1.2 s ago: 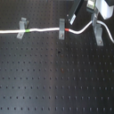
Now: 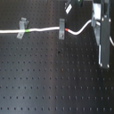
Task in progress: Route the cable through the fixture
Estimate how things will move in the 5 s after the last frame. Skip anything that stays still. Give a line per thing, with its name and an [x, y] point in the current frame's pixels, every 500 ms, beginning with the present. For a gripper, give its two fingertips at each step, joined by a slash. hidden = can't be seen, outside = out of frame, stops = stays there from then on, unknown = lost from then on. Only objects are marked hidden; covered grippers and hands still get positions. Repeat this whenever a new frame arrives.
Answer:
white cable with tape marks: [58, 28] [58, 27] [58, 26] [58, 25] [58, 26] [58, 27] [58, 27] [58, 28] stops
robot gripper: [94, 26]/[93, 22] [90, 30]/[90, 26] [87, 33]/[87, 30] [88, 33]/[88, 29] [92, 29]/[91, 25] [96, 25]/[95, 21] [97, 25]/[96, 22] [94, 32]/[93, 28] [91, 38]/[90, 35] [91, 40]/[90, 36] [93, 40]/[92, 36]

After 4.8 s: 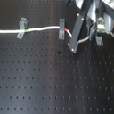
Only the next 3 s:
robot gripper: [91, 40]/[90, 37] [94, 39]/[93, 35] [93, 39]/[92, 35] [91, 39]/[90, 35] [90, 39]/[89, 35] [93, 36]/[92, 32] [92, 35]/[92, 31]

